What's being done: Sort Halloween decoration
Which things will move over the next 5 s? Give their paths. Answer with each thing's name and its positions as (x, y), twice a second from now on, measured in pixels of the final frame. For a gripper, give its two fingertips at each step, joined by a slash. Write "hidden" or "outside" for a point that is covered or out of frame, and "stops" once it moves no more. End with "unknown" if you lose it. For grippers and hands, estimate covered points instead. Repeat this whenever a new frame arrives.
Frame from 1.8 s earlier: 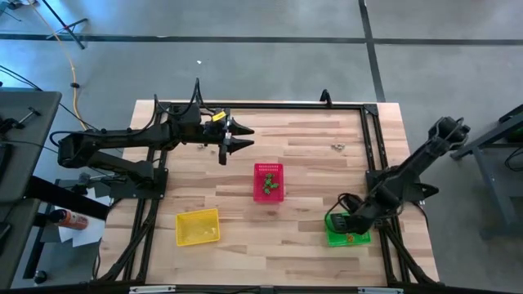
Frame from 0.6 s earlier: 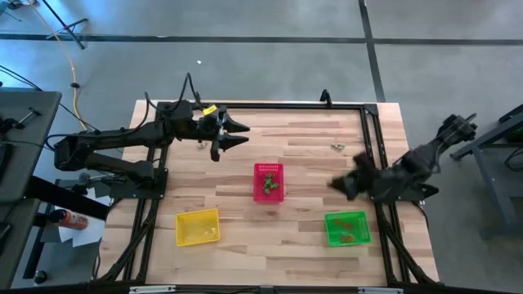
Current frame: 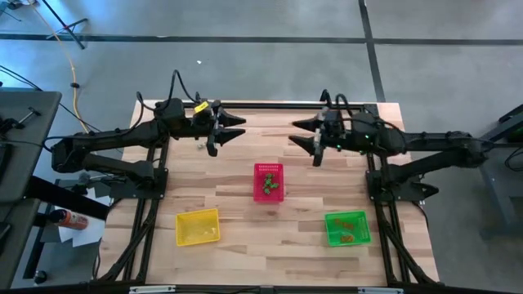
small pale bone decoration: (199, 144) (199, 144) hidden hidden hidden hidden hidden hidden hidden hidden (230, 132)
robot's left gripper: (246, 122)/(246, 131) (246, 123)/(246, 132) (214, 133)/(215, 142) (214, 147)/(212, 155) (213, 147)/(211, 154) (212, 149)/(211, 155) (211, 149)/(210, 154) (211, 152)/(211, 153) (212, 150)/(212, 151) (215, 145)/(215, 145) (227, 135)/(227, 135)
robot's right gripper: (289, 137)/(293, 125) (286, 137)/(288, 124) (287, 126)/(291, 115) (288, 135)/(292, 126) stops

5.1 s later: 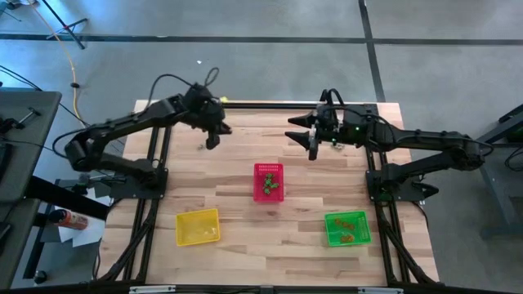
small pale bone decoration: (230, 132) (248, 127) (243, 140) (216, 189) hidden hidden hidden (190, 222) stops
robot's left gripper: (231, 131)/(231, 131) (248, 126)/(248, 127) (248, 129)/(248, 129) (208, 200)/(208, 200) (190, 230)/(191, 231) (188, 229)/(191, 231) (188, 225)/(196, 230) (213, 138)/(219, 146) (244, 122)/(246, 128) (247, 112)/(248, 120) (247, 112)/(248, 119)
robot's right gripper: (286, 132)/(289, 121) (275, 135)/(277, 120) (275, 134)/(277, 119) (275, 133)/(278, 119) (275, 135)/(278, 121) (275, 136)/(278, 122) (275, 136)/(278, 123) (285, 130)/(292, 119) (322, 150)/(332, 144) (330, 149)/(336, 141) (331, 151)/(335, 141)

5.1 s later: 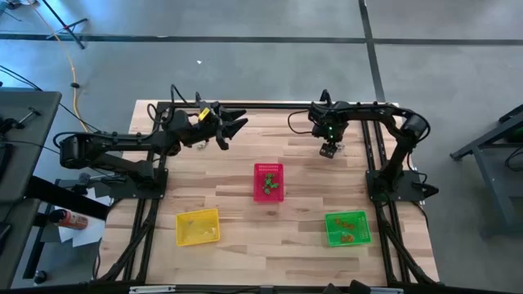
small pale bone decoration: hidden hidden hidden hidden (289, 131) (268, 131) (262, 134) (261, 137) stops
robot's left gripper: (247, 112)/(248, 119) (246, 110)/(248, 116) (246, 110)/(248, 116) (245, 109)/(248, 116) (245, 108)/(248, 115) (248, 119)/(251, 128) (258, 125)/(260, 137) (265, 132)/(266, 144) (265, 134)/(266, 147) (270, 133)/(271, 144) (269, 134)/(269, 143)
robot's right gripper: (331, 151)/(335, 142) (332, 149)/(334, 146) (332, 148)/(332, 147) (318, 141)/(318, 140) (291, 131)/(291, 130) (271, 130)/(271, 130) (265, 133)/(265, 133) (263, 137)/(263, 137) stops

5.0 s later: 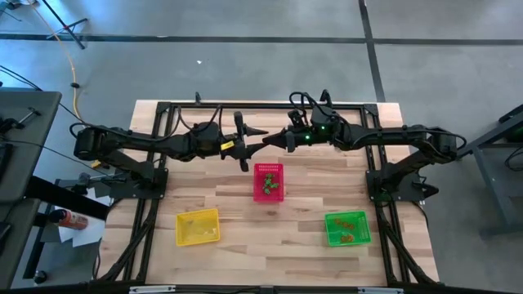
small pale bone decoration: (261, 140) (261, 140) (261, 140) (261, 139) (258, 131) (238, 151) hidden hidden hidden (202, 234) (202, 234)
robot's left gripper: (269, 134)/(269, 143) (269, 138)/(269, 142) (269, 139)/(269, 141) (268, 138)/(269, 139) (263, 130)/(263, 131) (240, 144)/(240, 146) (203, 225)/(204, 225) (192, 233)/(194, 233) (193, 230)/(197, 231) (203, 216)/(208, 218) (222, 129)/(225, 133)
robot's right gripper: (263, 140)/(264, 140) (263, 140)/(264, 140) (263, 139)/(264, 139) (263, 138)/(264, 137) (264, 129)/(265, 128) (268, 113)/(269, 113) (271, 111)/(271, 109) (271, 115)/(272, 114) (271, 115)/(272, 114) (271, 116)/(272, 115) (272, 121)/(270, 119)

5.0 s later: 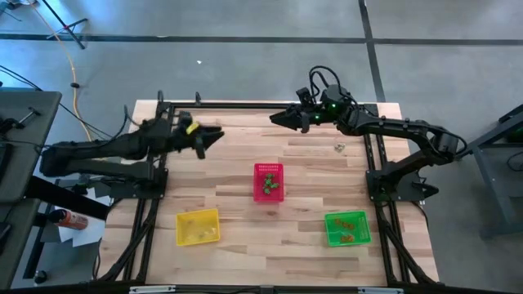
small pale bone decoration: hidden (205, 145) (205, 145) (205, 145) (205, 145) (205, 145) hidden hidden hidden hidden (224, 127)
robot's left gripper: (222, 129)/(225, 133) (245, 120)/(246, 127) (246, 119)/(247, 125) (217, 123)/(221, 128) (207, 138)/(211, 143) (204, 138)/(207, 144) (205, 139)/(207, 144) (206, 143)/(206, 144) (206, 143)/(206, 144) (208, 127)/(208, 127) (224, 122)/(224, 123)
robot's right gripper: (272, 121)/(270, 119) (267, 139)/(264, 129) (266, 138)/(264, 128) (266, 138)/(264, 129) (266, 138)/(264, 130) (266, 138)/(264, 130) (265, 134)/(263, 127) stops

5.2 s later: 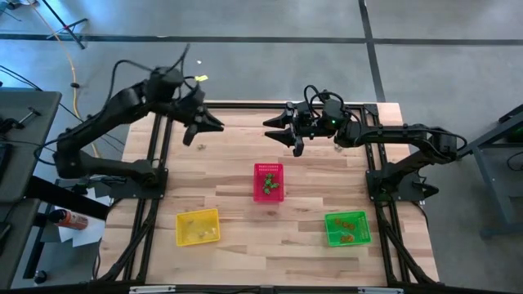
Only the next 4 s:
small pale bone decoration: (224, 127) (241, 129) (243, 125) (228, 171) (206, 218) hidden hidden hidden hidden
robot's left gripper: (223, 126)/(223, 127) (240, 127)/(240, 128) (242, 124)/(242, 125) (228, 172)/(228, 173) (205, 215)/(205, 216) (188, 230)/(189, 231) (188, 225)/(189, 225) (188, 226)/(189, 227) (188, 226)/(192, 228)

